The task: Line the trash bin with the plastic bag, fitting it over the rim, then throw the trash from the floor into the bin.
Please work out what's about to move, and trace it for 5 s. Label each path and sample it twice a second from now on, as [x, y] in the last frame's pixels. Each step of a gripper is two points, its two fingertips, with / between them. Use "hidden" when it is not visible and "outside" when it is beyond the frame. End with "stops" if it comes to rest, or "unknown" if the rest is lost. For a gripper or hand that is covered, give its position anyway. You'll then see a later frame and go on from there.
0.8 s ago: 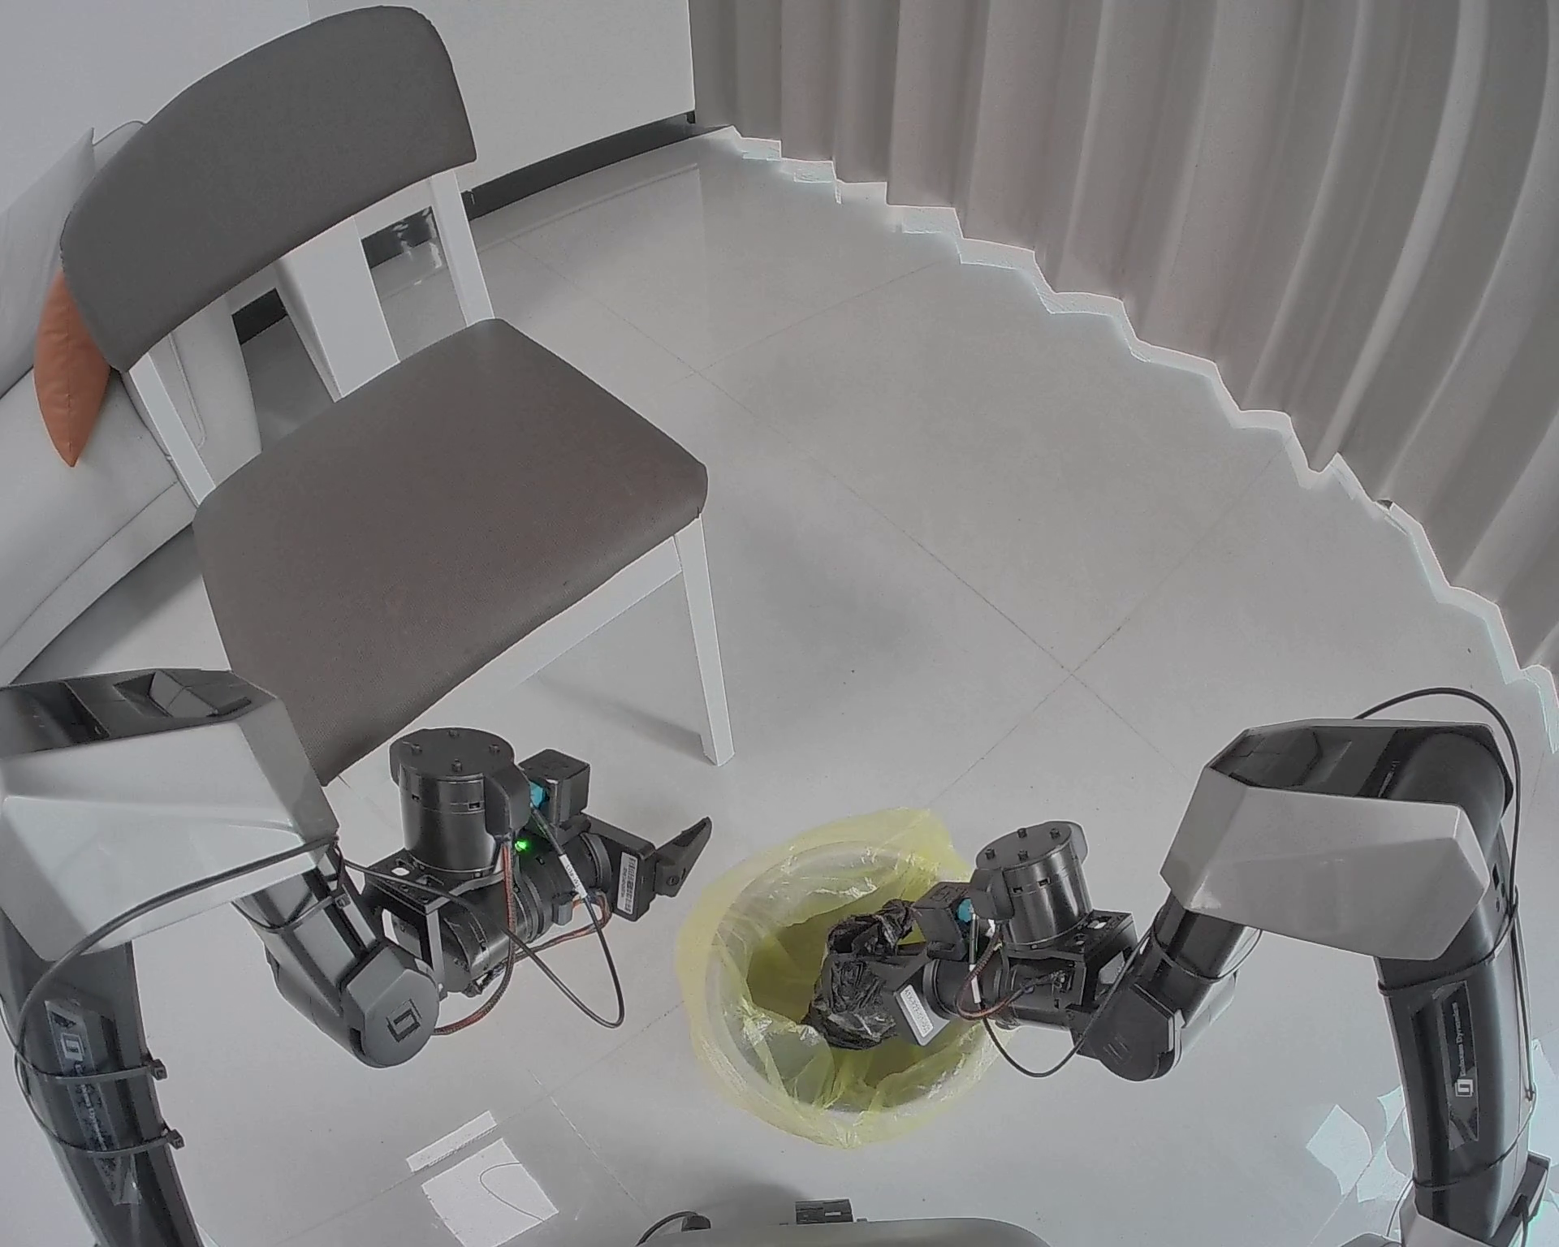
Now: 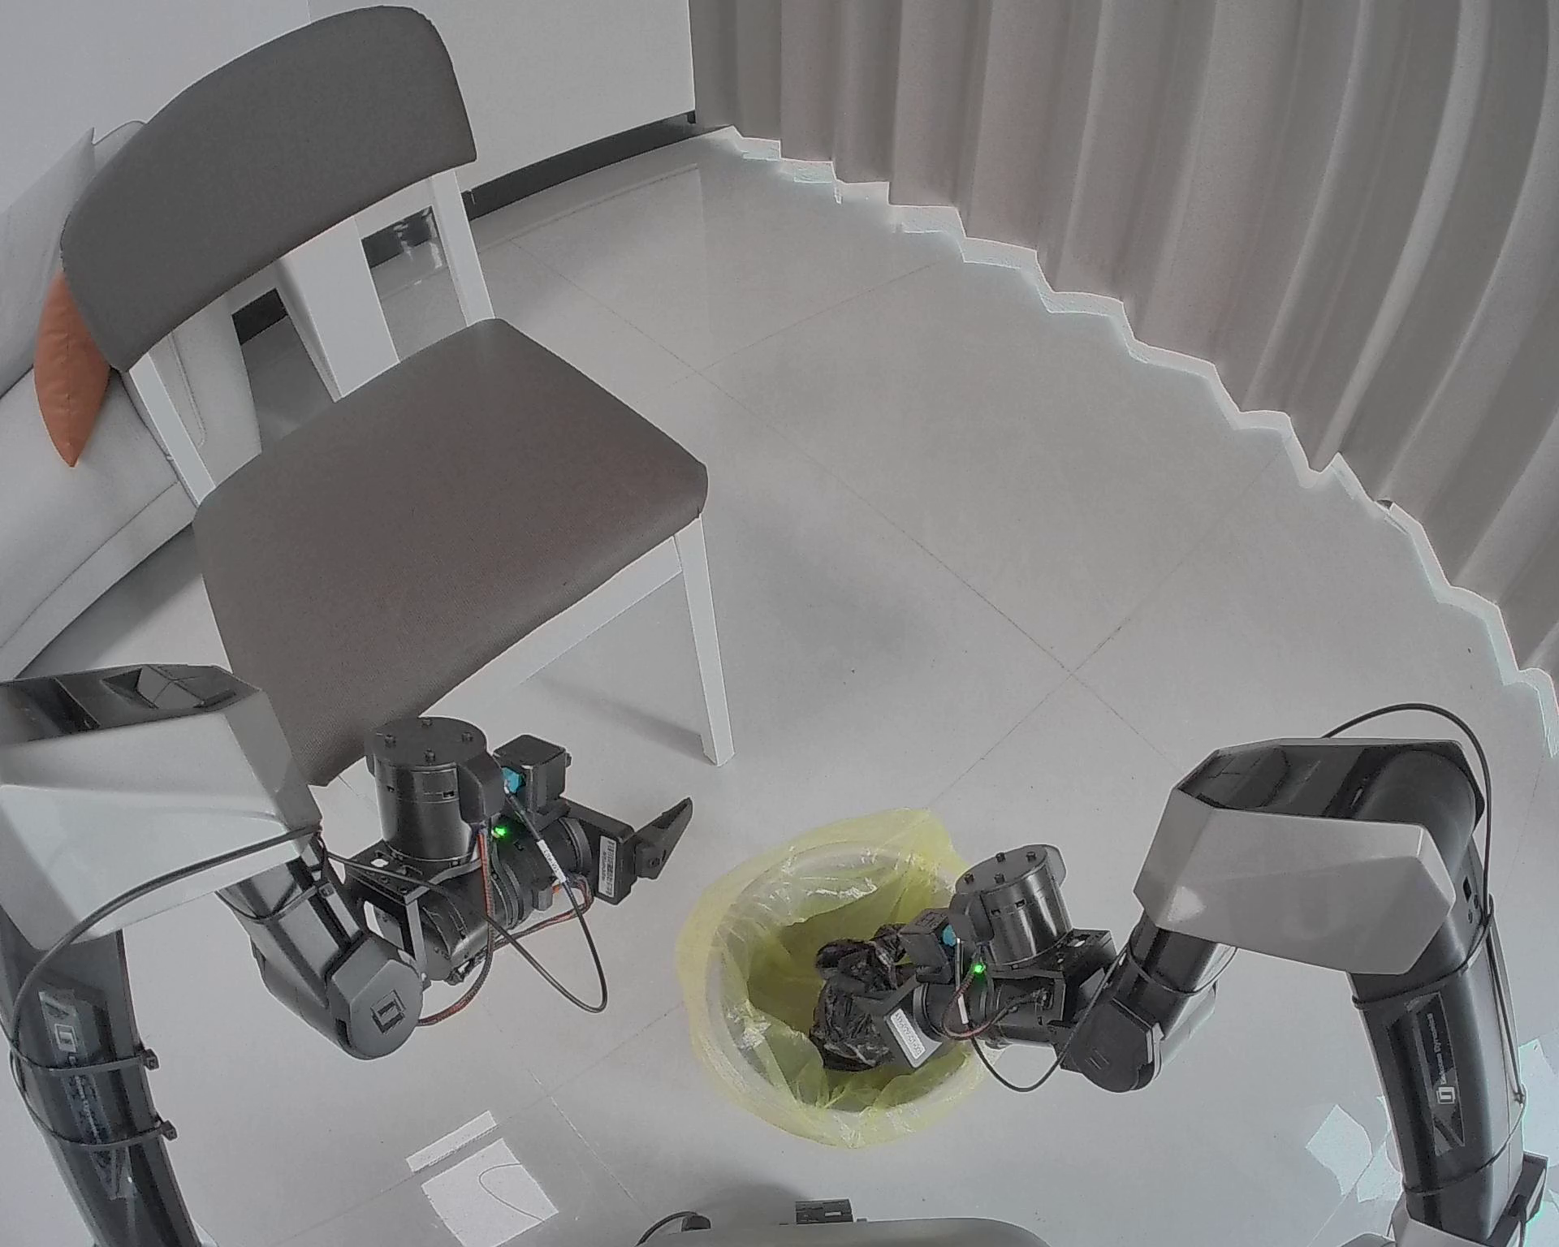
crumpled black plastic trash: [857, 1003] [816, 1033] stops
robot's left gripper: [572, 765]/[686, 813] [564, 764]/[679, 811] [579, 806]/[690, 865] [531, 755]/[651, 818] [366, 743]/[489, 814] [143, 826]/[243, 906] [52, 971]/[140, 1066] [62, 1026]/[148, 1107] [71, 1044]/[180, 1096] stops
robot's right gripper: [860, 992]/[880, 976] [830, 1017]/[913, 948] [851, 976]/[942, 907] [970, 814]/[1082, 750] [1279, 669]/[1388, 635] [1505, 750]/outside [1555, 933]/outside [1490, 1037]/outside [1495, 1021]/outside [1513, 1001]/outside [1499, 1015]/outside

